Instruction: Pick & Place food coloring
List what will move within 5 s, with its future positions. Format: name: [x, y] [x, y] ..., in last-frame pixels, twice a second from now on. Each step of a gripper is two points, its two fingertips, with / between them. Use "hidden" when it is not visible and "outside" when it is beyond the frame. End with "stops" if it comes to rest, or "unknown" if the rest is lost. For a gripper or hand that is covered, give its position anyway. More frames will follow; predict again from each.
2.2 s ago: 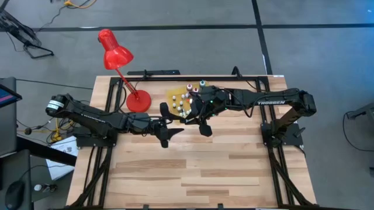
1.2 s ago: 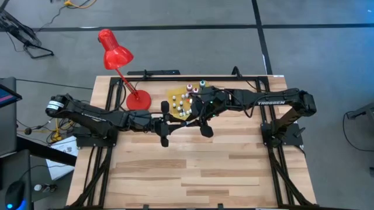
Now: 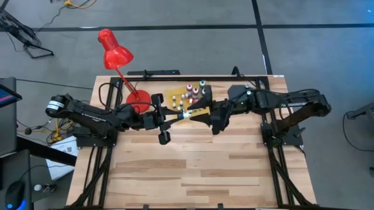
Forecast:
small blue food coloring bottle: [183, 116] [183, 117] [183, 117] [183, 118] [184, 118] [184, 112] [194, 96] hidden hidden hidden hidden
robot's left gripper: [182, 114]/[183, 117] [182, 113]/[183, 116] [183, 115]/[183, 118] [183, 116]/[183, 119] [183, 116]/[184, 119] [183, 110]/[185, 118] [169, 91]/[177, 100] [163, 99]/[170, 106] [149, 108]/[155, 115] [145, 112]/[151, 118] [145, 112]/[151, 119]
robot's right gripper: [190, 118]/[188, 109] [186, 124]/[184, 117] [185, 122]/[184, 116] [185, 120]/[184, 114] [186, 119]/[185, 117] [185, 116]/[185, 114] [196, 96]/[196, 94] [202, 93]/[203, 91] [192, 102]/[192, 100] [186, 103]/[186, 102] [185, 106]/[186, 104]

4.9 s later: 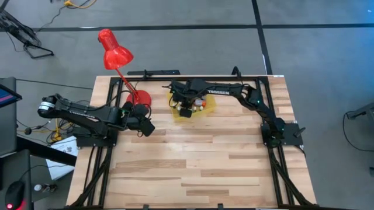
robot's right gripper: [185, 105]/[186, 104] [185, 107]/[185, 106] [185, 108]/[186, 107] [185, 110]/[185, 108] [184, 110]/[184, 108] [182, 110]/[183, 106] [185, 107]/[185, 103] [188, 100]/[189, 96] stops

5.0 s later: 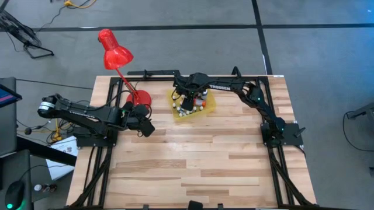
robot's right gripper: [188, 101]/[191, 94] [190, 102]/[192, 95] [190, 103]/[190, 95] [194, 103]/[192, 96] [200, 104]/[200, 97] [200, 104]/[200, 99] [199, 104]/[199, 102] [201, 106]/[200, 101] [205, 107]/[204, 102] stops

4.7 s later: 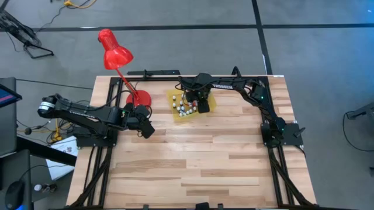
large red food coloring bottle: [198, 104] [198, 104] [195, 99] [192, 102] [190, 106] [187, 110] [187, 110] [187, 111] [188, 112] [188, 112] [187, 102]
robot's left gripper: [145, 114]/[151, 121] [145, 114]/[151, 121] [145, 114]/[151, 121] [161, 107]/[165, 116] [176, 108]/[177, 116] [181, 109]/[183, 116] [182, 111]/[183, 119] [181, 110]/[181, 116] [182, 112]/[182, 115] [182, 112]/[182, 116] [179, 101]/[180, 105]
robot's right gripper: [203, 106]/[203, 102] [203, 105]/[203, 103] [200, 100]/[200, 98] [198, 101]/[197, 99] [195, 107]/[195, 105] [194, 109]/[193, 107] [194, 111]/[193, 109] [193, 111]/[193, 109] [194, 111]/[193, 109] [198, 108]/[196, 100] [206, 94]/[205, 86]

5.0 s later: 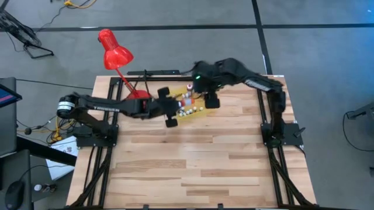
large red food coloring bottle: [186, 102] [189, 98] hidden hidden hidden hidden [193, 99] [194, 98] hidden hidden [184, 100]
robot's left gripper: [179, 102]/[180, 106] [184, 96]/[185, 100] [187, 94]/[188, 98] [186, 95]/[187, 99] [184, 93]/[185, 97] [185, 95]/[185, 99] [190, 94]/[189, 99] [191, 93]/[190, 97] [190, 92]/[189, 96] [183, 97]/[183, 101] [179, 97]/[178, 101]
robot's right gripper: [205, 96]/[204, 87] [220, 99]/[219, 93] [225, 96]/[225, 90] [228, 88]/[230, 83] [237, 83]/[240, 79] [243, 85]/[246, 82] [240, 88]/[242, 85] [238, 90]/[241, 87] stops

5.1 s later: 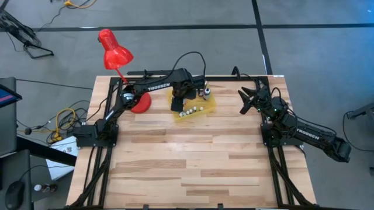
robot's left gripper: [177, 97]/[176, 101] [176, 97]/[175, 101] [176, 98]/[175, 102] [180, 97]/[179, 103] [179, 94]/[178, 100] [176, 89]/[177, 95] [165, 94]/[167, 100] [156, 100]/[159, 106] [153, 101]/[156, 106] [149, 102]/[152, 106] [144, 102]/[147, 108]

